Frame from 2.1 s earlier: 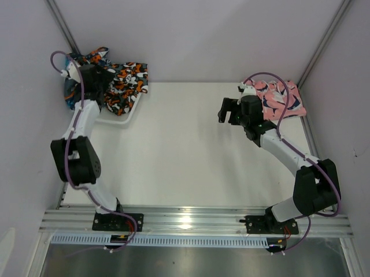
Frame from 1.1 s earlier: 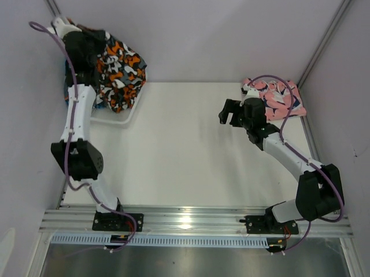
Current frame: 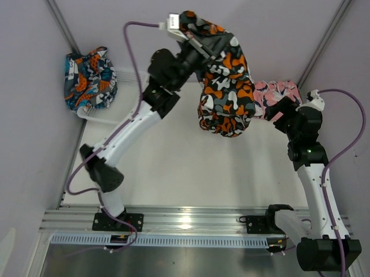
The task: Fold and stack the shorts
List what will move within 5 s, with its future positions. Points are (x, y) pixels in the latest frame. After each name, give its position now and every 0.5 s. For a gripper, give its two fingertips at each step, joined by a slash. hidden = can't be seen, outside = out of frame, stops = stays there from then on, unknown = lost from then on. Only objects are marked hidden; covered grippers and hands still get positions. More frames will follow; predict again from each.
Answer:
orange camouflage shorts: (224, 81) (247, 89) (214, 118) (181, 148) (174, 155) (175, 155) (177, 154) (192, 148) (206, 141) (212, 137) (212, 137)
robot's left gripper: (232, 33)/(232, 33) (253, 58)/(253, 58) (158, 120)/(167, 110) (126, 135)/(145, 127) (131, 147)/(152, 144) (126, 148)/(148, 146) (124, 149)/(146, 148) (126, 150)/(147, 149) (156, 154)/(174, 164) (173, 140)/(184, 156) (169, 140)/(178, 155)
robot's right gripper: (268, 108)/(284, 118) (275, 110)/(290, 121) (256, 120)/(271, 129) (225, 145)/(239, 150) (220, 143)/(229, 147) (218, 132)/(226, 138) (218, 133)/(224, 140) (225, 134)/(225, 134) (251, 112)/(251, 112) (247, 115)/(247, 115) (247, 116)/(247, 116)

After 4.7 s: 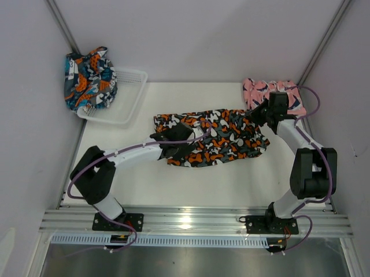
orange camouflage shorts: (212, 137) (212, 137) (211, 137) (210, 137) (202, 130) (200, 132) (204, 140) (199, 115) (206, 119) (212, 159) (215, 179)
robot's left gripper: (169, 138)/(178, 152) (167, 145)/(175, 161) (165, 148)/(170, 157) (166, 148)/(166, 148) (145, 112)/(145, 112) (100, 123)/(100, 123) (137, 90)/(137, 90) (134, 52)/(134, 52) (86, 113)/(86, 113) (98, 77)/(98, 77) (159, 126)/(159, 126)
robot's right gripper: (247, 115)/(247, 115) (247, 116)/(247, 116) (247, 117)/(247, 117) (247, 117)/(247, 117) (260, 97)/(260, 97) (286, 116)/(286, 116) (264, 94)/(264, 94) (248, 68)/(248, 68) (274, 93)/(274, 93) (278, 95)/(278, 95) (249, 120)/(249, 120)

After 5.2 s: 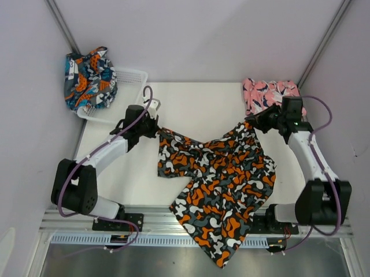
orange camouflage shorts: (220, 185) (212, 152) (208, 131) (208, 130) (208, 130) (208, 130) (207, 131) (203, 132) stops
robot's left gripper: (158, 129)/(158, 129) (149, 104)/(151, 104) (136, 97)/(155, 98) (154, 120)/(173, 125) (197, 153)/(212, 167) (200, 163)/(215, 178) (203, 169)/(217, 185) (209, 185)/(218, 203) (200, 193)/(208, 206) (197, 200)/(205, 212) (198, 202)/(203, 211)
robot's right gripper: (246, 119)/(246, 119) (230, 78)/(234, 87) (232, 85)/(241, 98) (267, 114)/(273, 122) (263, 122)/(269, 131) (258, 117)/(265, 125) (258, 121)/(259, 122) (259, 131)/(259, 131) stops

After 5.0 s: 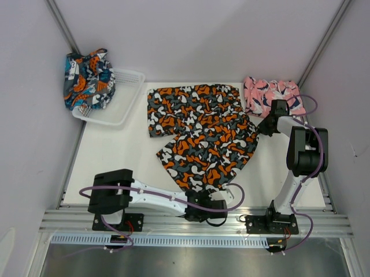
orange camouflage shorts: (203, 132) (203, 133) (203, 137) (205, 157) (208, 151) (199, 144) (199, 139) stops
robot's left gripper: (199, 202)/(204, 211) (202, 203)/(202, 205) (206, 208)/(206, 208) (205, 238)/(205, 238) (186, 186)/(186, 186) (161, 136)/(161, 136) (154, 117)/(154, 117) (156, 118)/(156, 118) (140, 110)/(160, 111) (157, 123)/(177, 126) (167, 135)/(185, 137)
robot's right gripper: (260, 131)/(260, 131) (260, 131)/(260, 131) (260, 133)/(260, 133) (267, 157)/(267, 157) (275, 140)/(275, 140) (264, 119)/(264, 119) (258, 110)/(258, 110) (252, 104)/(252, 104) (244, 87)/(254, 101) (252, 122)/(262, 135) (248, 120)/(257, 132)

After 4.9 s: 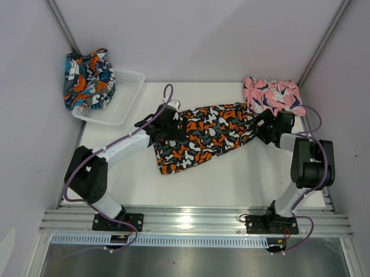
orange camouflage shorts: (199, 136) (198, 136) (193, 141) (195, 143) (197, 145) (199, 148) (199, 148) (199, 149) (199, 151) (198, 152) (203, 151)
robot's left gripper: (167, 134)/(185, 136) (168, 136)/(186, 139) (167, 136)/(185, 140) (165, 141)/(183, 145) (188, 140)/(206, 148) (218, 136)/(234, 145) (221, 146)/(236, 154) (222, 146)/(237, 155) (224, 146)/(238, 156) (223, 146)/(235, 157) (196, 120)/(212, 126)
robot's right gripper: (248, 122)/(257, 134) (248, 124)/(250, 130) (243, 133)/(243, 133) (246, 143)/(247, 143) (239, 158)/(251, 171) (247, 152)/(255, 166) (247, 146)/(252, 158) (251, 150)/(255, 155) (247, 140)/(255, 150) (249, 149)/(249, 149) (257, 143)/(257, 143)

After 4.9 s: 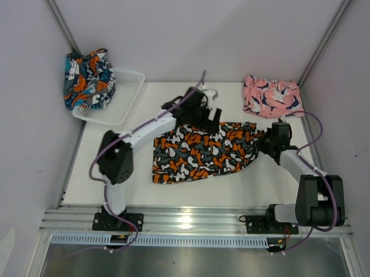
orange camouflage shorts: (202, 151) (207, 147) (212, 145) (203, 148) (198, 148) stops
robot's left gripper: (203, 125)/(218, 132) (154, 152)/(172, 152) (156, 156)/(169, 153) (166, 156)/(173, 154) (171, 155)/(174, 154) (172, 156)/(174, 155) (172, 156)/(173, 156) (170, 155)/(172, 154) (165, 138)/(171, 136) (185, 141)/(190, 140) (186, 142)/(192, 141)
robot's right gripper: (255, 144)/(255, 144) (257, 131)/(257, 131) (254, 122)/(254, 122) (228, 118)/(228, 118) (198, 130)/(198, 130) (186, 143)/(186, 143) (170, 151)/(186, 143) (188, 134)/(188, 134) (185, 149)/(185, 149) (185, 161)/(185, 161) (193, 134)/(193, 134)

